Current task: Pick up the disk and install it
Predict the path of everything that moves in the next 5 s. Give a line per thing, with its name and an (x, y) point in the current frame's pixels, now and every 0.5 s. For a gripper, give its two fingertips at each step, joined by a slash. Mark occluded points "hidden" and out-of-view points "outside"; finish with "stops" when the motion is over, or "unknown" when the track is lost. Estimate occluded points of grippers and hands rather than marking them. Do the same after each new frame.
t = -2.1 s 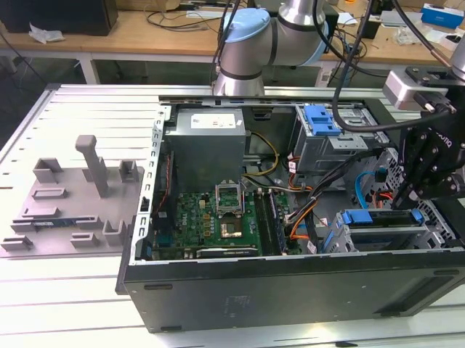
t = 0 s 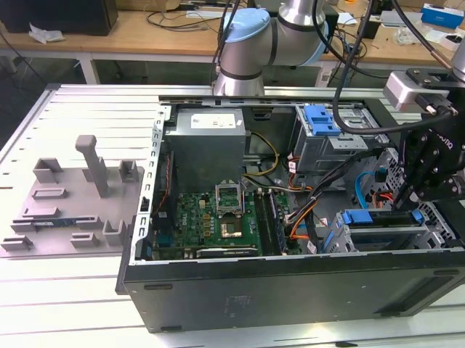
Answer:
gripper: (401, 202)/(403, 205) (401, 202)/(403, 206) (401, 203)/(403, 206) (400, 203)/(402, 207) (400, 204)/(402, 208) (399, 205)/(401, 208) (398, 206)/(400, 209) (397, 207)/(399, 211) (395, 201)/(403, 216) (400, 183)/(416, 209) (404, 165)/(430, 205)

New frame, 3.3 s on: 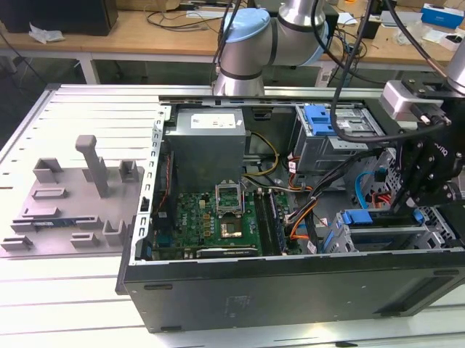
gripper: (398, 207)/(400, 210) (395, 205)/(400, 214) (398, 193)/(409, 212) (404, 169)/(427, 204) (404, 163)/(433, 205) (404, 163)/(433, 205) (404, 163)/(433, 205) (404, 163)/(433, 205) (397, 154)/(426, 190) (391, 155)/(411, 181) (386, 155)/(403, 176)

